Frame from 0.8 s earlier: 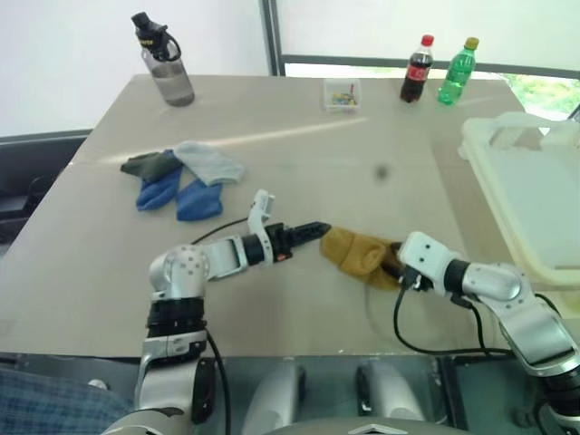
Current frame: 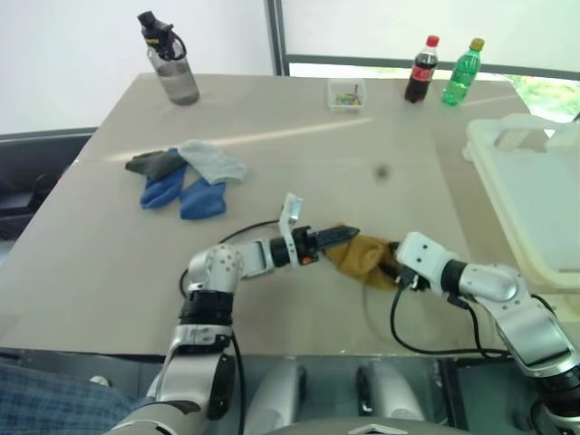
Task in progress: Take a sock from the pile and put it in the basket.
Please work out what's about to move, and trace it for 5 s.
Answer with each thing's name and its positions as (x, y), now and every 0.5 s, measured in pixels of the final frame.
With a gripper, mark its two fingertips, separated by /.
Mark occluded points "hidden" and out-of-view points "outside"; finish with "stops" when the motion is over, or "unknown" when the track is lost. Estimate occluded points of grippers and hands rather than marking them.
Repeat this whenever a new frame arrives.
left gripper: (360, 230)/(353, 235) (364, 232)/(359, 237) (372, 244)/(368, 247) (390, 247)/(385, 251) (389, 239)/(384, 243) (388, 236)/(383, 240) (386, 236)/(380, 239) (384, 237)/(379, 240) (383, 238)/(378, 242) (380, 238)/(375, 242) (374, 238)/(369, 241)
right gripper: (376, 262)/(386, 245) (376, 262)/(385, 245) (376, 262)/(385, 245) (381, 264)/(388, 245) (398, 256)/(412, 242) (380, 264)/(397, 258) (365, 260)/(393, 249) (352, 255)/(381, 244) (354, 259)/(376, 248) (355, 261)/(371, 253) (356, 263)/(368, 258)

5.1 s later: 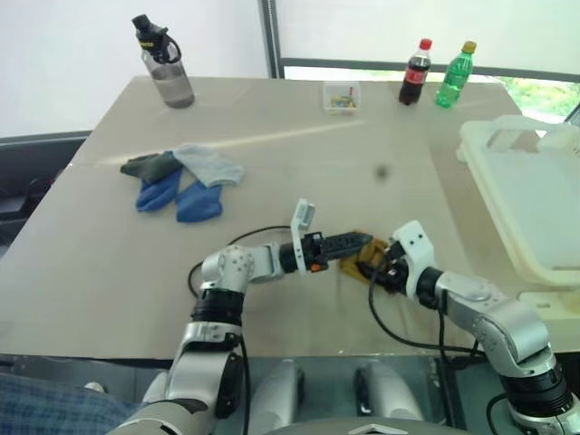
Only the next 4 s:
mustard yellow sock: (368, 258) (371, 256) (404, 210) (472, 148) (529, 161) (562, 164) (556, 174) (548, 177) (547, 177)
left gripper: (372, 237)/(368, 241) (336, 208)/(332, 219) (316, 203)/(314, 216) (314, 213)/(310, 220) (311, 229)/(300, 223) (295, 241)/(276, 223) (270, 238)/(252, 218) (260, 244)/(241, 223) (254, 267)/(233, 242)
right gripper: (356, 264)/(367, 259) (366, 256)/(372, 253) (398, 209)/(403, 206) (465, 148)/(470, 142) (515, 156)/(522, 149) (550, 154)/(558, 148) (531, 163)/(545, 160) (542, 188)/(561, 181) (472, 232)/(498, 204)

